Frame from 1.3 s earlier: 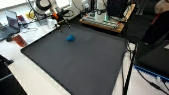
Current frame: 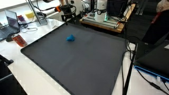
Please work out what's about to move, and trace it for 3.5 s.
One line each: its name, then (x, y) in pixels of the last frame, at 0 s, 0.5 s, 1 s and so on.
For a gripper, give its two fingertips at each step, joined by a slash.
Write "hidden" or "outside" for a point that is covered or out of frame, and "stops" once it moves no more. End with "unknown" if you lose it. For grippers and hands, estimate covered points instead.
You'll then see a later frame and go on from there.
gripper: (75, 24)/(68, 25) (78, 23)/(70, 23) (80, 21)/(72, 19) (80, 20)/(72, 18) (80, 19)/(71, 16) (81, 13)/(72, 8) (83, 7)/outside (83, 7)/outside

